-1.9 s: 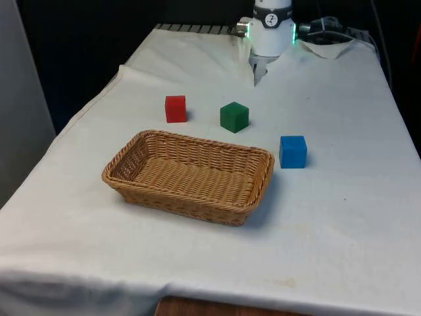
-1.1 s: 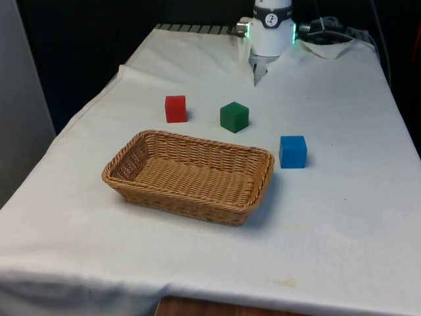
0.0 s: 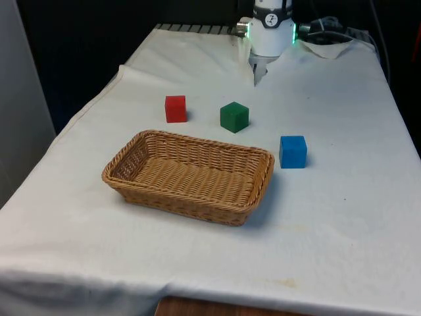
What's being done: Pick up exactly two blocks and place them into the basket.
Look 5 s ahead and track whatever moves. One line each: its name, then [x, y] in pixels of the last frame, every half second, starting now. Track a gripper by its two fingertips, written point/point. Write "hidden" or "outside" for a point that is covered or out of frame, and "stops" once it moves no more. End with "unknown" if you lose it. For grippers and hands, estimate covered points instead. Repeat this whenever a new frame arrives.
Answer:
green block: [234, 117] [234, 117] [234, 117] [234, 117] [234, 117] [234, 117] [234, 117] [234, 117] [234, 117] [238, 102] [240, 88]
gripper: [236, 9]/[284, 11] [234, 34]/[279, 36] [231, 61]/[274, 66] [225, 72]/[267, 78] [219, 85]/[260, 91] [216, 103]/[255, 111] [214, 111]/[252, 119] [216, 117]/[249, 124] [219, 118]/[245, 124] [223, 104]/[250, 110] [223, 90]/[252, 95]

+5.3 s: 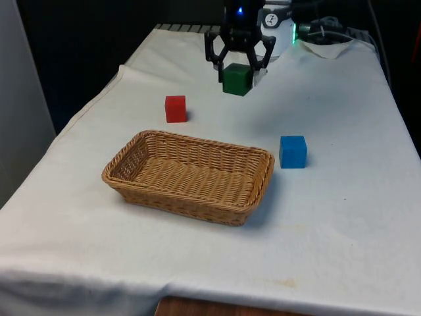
green block: [237, 79] [235, 80] [232, 87] [226, 114] [217, 152] [212, 167] [209, 173] stops
gripper: [220, 82]/[250, 87] [217, 83]/[249, 89] [214, 91]/[247, 96] [207, 118]/[241, 123] [198, 157]/[231, 162] [193, 172]/[226, 177] [188, 174]/[227, 179] [184, 170]/[231, 176] [193, 154]/[245, 160] [212, 131]/[266, 136] [237, 116]/[292, 120]

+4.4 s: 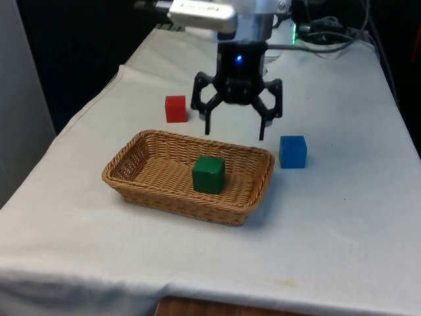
blue block: [293, 152] [293, 152] [293, 152] [293, 152] [293, 152] [293, 152] [293, 152] [293, 152] [295, 144] [298, 125] [289, 107]
gripper: [207, 134]/[261, 140] [232, 119]/[287, 123] [257, 104]/[312, 107] [271, 116]/[323, 118] [276, 127]/[325, 128] [274, 137]/[320, 137] [270, 150]/[315, 150] [274, 158]/[309, 158] [280, 155]/[309, 154] [282, 136]/[312, 135] [272, 119]/[303, 117]

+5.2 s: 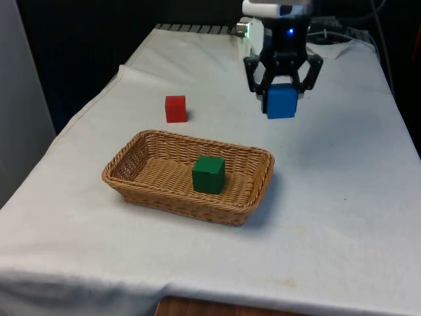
blue block: [282, 101] [252, 100] [220, 114] [189, 127] [170, 144] [166, 155] stops
gripper: [264, 113]/[296, 111] [235, 112]/[266, 111] [203, 125]/[234, 125] [174, 137]/[204, 138] [156, 154]/[185, 154] [146, 162]/[183, 163] [141, 161]/[187, 161] [146, 138]/[194, 138] [166, 113]/[215, 114] [189, 90]/[240, 90] [216, 74]/[268, 72]

